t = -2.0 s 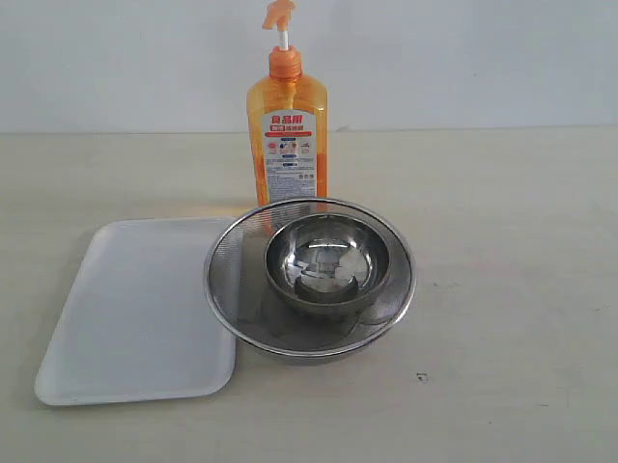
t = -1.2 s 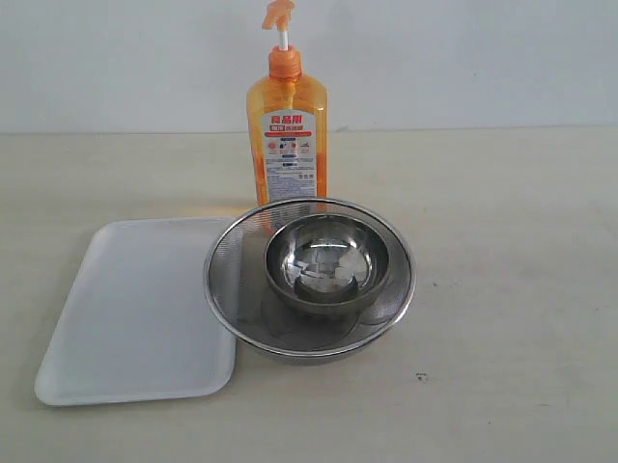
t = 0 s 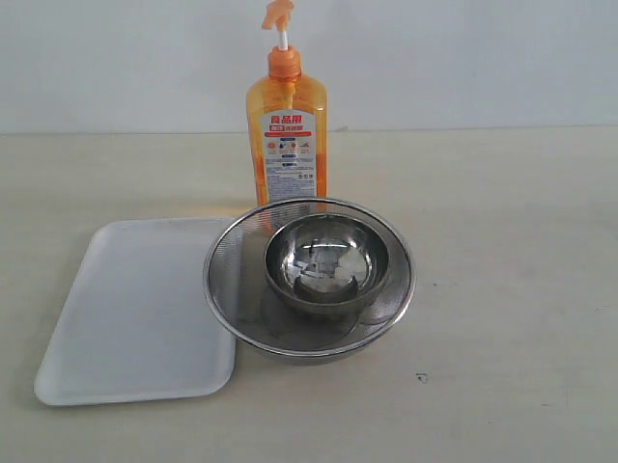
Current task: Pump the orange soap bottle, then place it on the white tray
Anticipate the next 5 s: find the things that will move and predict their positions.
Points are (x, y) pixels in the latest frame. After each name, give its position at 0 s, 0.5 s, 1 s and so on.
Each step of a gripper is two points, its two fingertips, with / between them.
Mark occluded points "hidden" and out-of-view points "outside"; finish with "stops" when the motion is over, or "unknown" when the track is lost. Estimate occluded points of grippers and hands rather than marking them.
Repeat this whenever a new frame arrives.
robot's right gripper: outside outside (369, 87)/(377, 74) (328, 138)/(365, 85) (326, 145)/(367, 95) (329, 117)/(383, 92) (294, 139)/(340, 102) (279, 143)/(321, 96) (271, 142)/(311, 96) (271, 146)/(301, 111) (273, 132)/(302, 104)

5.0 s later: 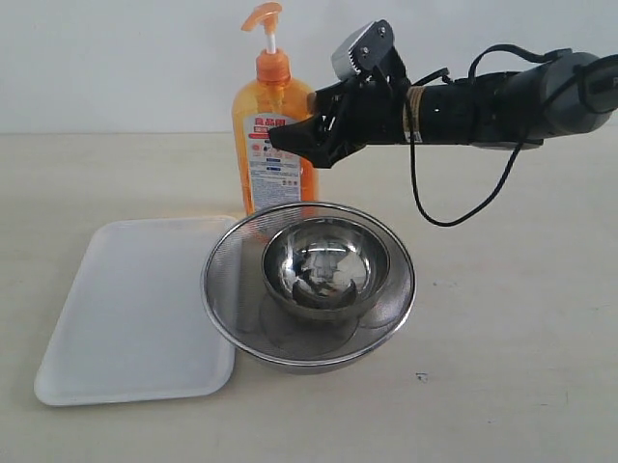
orange soap pump bottle: (276, 134) (284, 130) (292, 125) (295, 123) (295, 123) (292, 123) (290, 121) (290, 119) (302, 104) (335, 83) (403, 98)
robot's right gripper: (273, 132)/(302, 104) (287, 119)/(320, 93) (281, 120)/(330, 85) (273, 119)/(324, 86) (256, 115)/(307, 85) (252, 126)/(303, 96) (262, 120)/(297, 102) (263, 118)/(298, 99) (268, 93)/(305, 74) (297, 58)/(341, 39) (365, 48)/(422, 31)

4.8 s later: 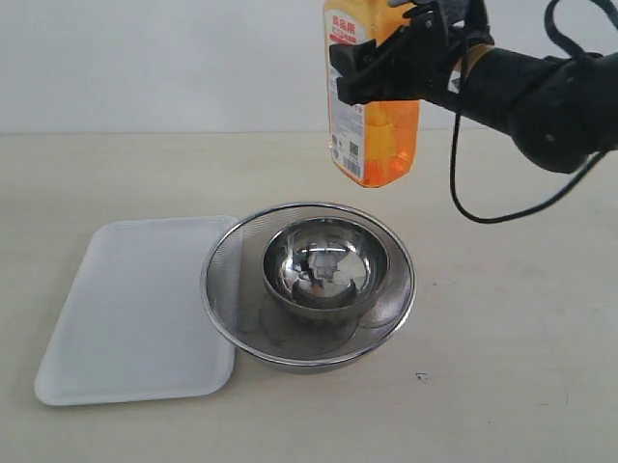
orange soap pump bottle: (372, 72) (464, 150) (508, 198) (494, 211) (485, 220) (485, 220) stops
robot's right gripper: (335, 48)/(387, 28) (449, 117)/(514, 104) (469, 172)/(535, 161) (440, 201)/(504, 188) (448, 196)/(514, 188) (446, 197)/(511, 188) (437, 194)/(513, 186) (436, 205)/(506, 199) stops

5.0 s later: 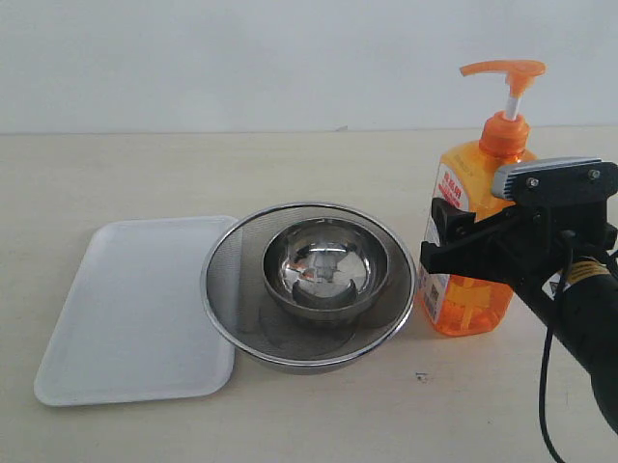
orange soap pump bottle: (480, 221) (477, 221) (475, 221) (473, 221) (471, 221) (467, 222) (462, 223) stops
robot's left gripper: outside outside outside outside outside (39, 193)/(42, 193) (111, 103)/(113, 103) (245, 80)/(248, 81) (345, 82)/(348, 83) (377, 98)/(380, 100) (404, 89)/(407, 91)
robot's right gripper: (438, 208)/(503, 200) (438, 211)/(502, 198) (437, 211)/(502, 192) (431, 218)/(493, 188) (432, 223)/(493, 189) (422, 230)/(480, 191) stops

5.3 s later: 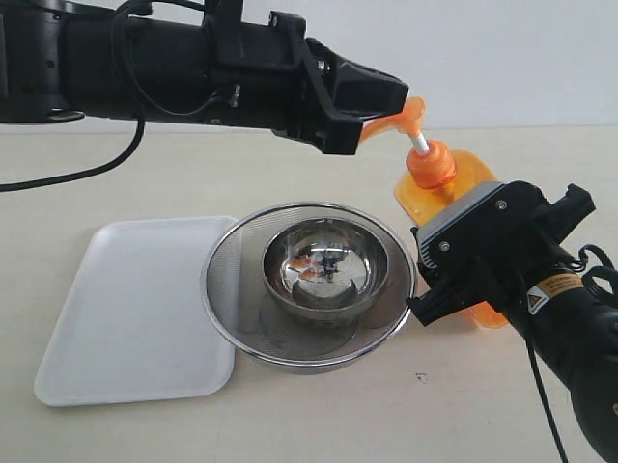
orange soap pump bottle: (460, 223) (462, 223) (467, 223) (470, 224) (466, 224) (461, 224) (468, 223) stops
robot's left gripper: (405, 96)/(408, 98) (410, 104)/(413, 106) (424, 122)/(427, 124) (428, 130)/(431, 132) (424, 117)/(427, 119) (402, 74)/(405, 76) (409, 111)/(412, 113) (416, 131)/(419, 133) (416, 132)/(419, 134) (410, 111)/(413, 113) (383, 15)/(387, 18)

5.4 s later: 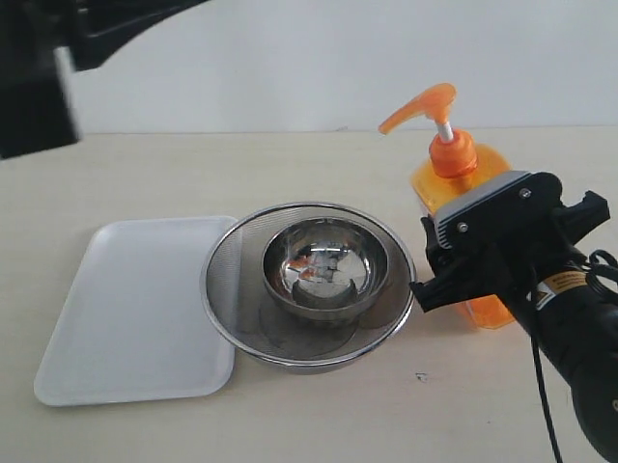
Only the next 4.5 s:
orange soap pump bottle: (470, 221) (482, 219) (491, 221) (492, 221) (489, 209) (469, 152) (450, 95) (347, 52) (213, 61) (120, 118)
robot's left gripper: outside outside (65, 324)/(68, 332) outside outside stops
robot's right gripper: (429, 225)/(490, 191) (438, 216)/(504, 193) (446, 212)/(514, 199) (447, 212)/(515, 200) (447, 210)/(515, 198) (437, 168)/(508, 153) (404, 78)/(479, 60) (309, 5)/outside outside (58, 87)/(135, 60)

